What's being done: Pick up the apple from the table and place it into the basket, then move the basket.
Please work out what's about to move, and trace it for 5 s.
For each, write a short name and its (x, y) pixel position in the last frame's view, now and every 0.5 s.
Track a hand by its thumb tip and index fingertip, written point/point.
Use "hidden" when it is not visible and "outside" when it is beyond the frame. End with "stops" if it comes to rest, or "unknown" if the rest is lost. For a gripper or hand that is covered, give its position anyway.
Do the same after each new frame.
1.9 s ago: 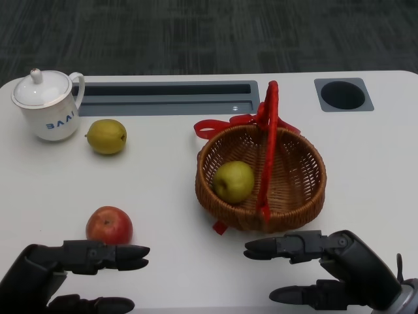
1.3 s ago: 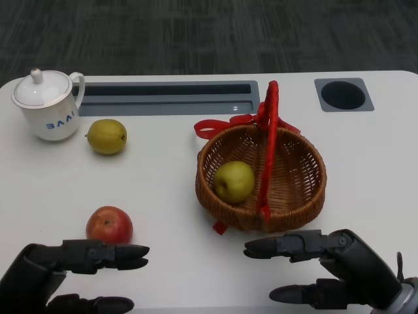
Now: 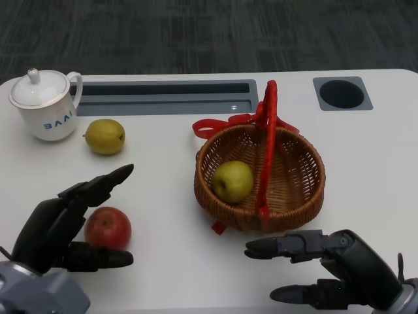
red apple: (109, 231) (108, 229) (110, 227) (117, 206) (132, 173) (190, 155) (233, 149) (253, 162) (273, 174) (283, 186) (284, 187)
yellow-green pear: (233, 182) (233, 182) (233, 182) (233, 182) (233, 182) (233, 182) (235, 181) (238, 178) (242, 175) (238, 178) (237, 183)
left robot hand: (133, 259)/(133, 166) (126, 260)/(130, 181) (125, 258)/(131, 191) (131, 239)/(137, 172) (147, 209)/(153, 138) (200, 193)/(214, 121) (230, 184)/(249, 105) (229, 185)/(246, 93) (227, 186)/(243, 81) (211, 190)/(225, 77) (166, 219)/(179, 122)
right robot hand: (270, 296)/(246, 245) (271, 297)/(246, 246) (270, 297)/(246, 247) (269, 297)/(245, 248) (268, 295)/(244, 248) (268, 294)/(244, 247) (269, 293)/(245, 246) (270, 294)/(246, 247) (272, 295)/(248, 248) (283, 285)/(257, 242) (315, 263)/(286, 223)

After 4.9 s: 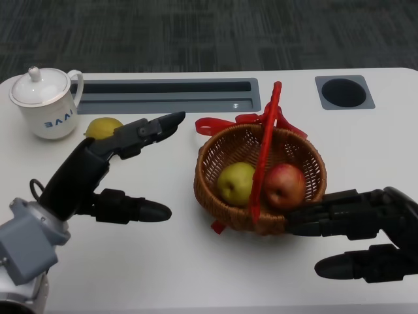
red apple: (284, 186) (285, 187) (286, 188) (288, 189) (290, 180) (294, 170) (295, 169) (296, 171) (294, 173) (291, 175) (287, 178)
wicker basket with red handle: (261, 177) (261, 177) (263, 176) (265, 175) (267, 166) (272, 156) (275, 154) (277, 157) stops
yellow-green pear: (237, 183) (236, 183) (237, 181) (239, 179) (243, 170) (249, 159) (252, 158) (253, 160) stops
left robot hand: (171, 213)/(185, 114) (144, 241)/(158, 154) (146, 242)/(161, 159) (148, 243)/(163, 164) (150, 244)/(165, 166) (153, 245)/(167, 169) (154, 246)/(169, 173) (155, 245)/(170, 176) (157, 244)/(173, 177) (159, 242)/(175, 177) (161, 240)/(176, 177)
right robot hand: (315, 268)/(286, 228) (318, 244)/(285, 205) (312, 248)/(276, 212) (307, 252)/(266, 220) (302, 239)/(261, 209) (303, 225)/(264, 194) (305, 218)/(268, 179) (306, 211)/(272, 162) (303, 207)/(267, 164) (297, 207)/(255, 178) (296, 235)/(255, 196)

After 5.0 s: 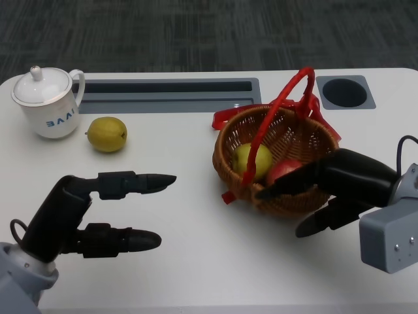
red apple: (287, 178) (300, 172) (315, 164) (329, 156) (335, 152) (340, 148) (345, 143) (348, 139) stops
wicker basket with red handle: (276, 158) (280, 155) (303, 144) (323, 135) (331, 130) (335, 126) (340, 121) (343, 118) stops
yellow-green pear: (252, 162) (255, 160) (279, 144) (300, 130) (310, 125) (315, 122) (319, 118) (322, 114) stops
right robot hand: (296, 235)/(255, 196) (302, 236)/(263, 194) (304, 217)/(270, 171) (306, 201)/(277, 150) (309, 196)/(284, 140) (316, 183)/(291, 134) (324, 171)/(298, 128) (330, 163)/(304, 122) (329, 175)/(306, 116) (320, 190)/(299, 121) (302, 209)/(278, 142)

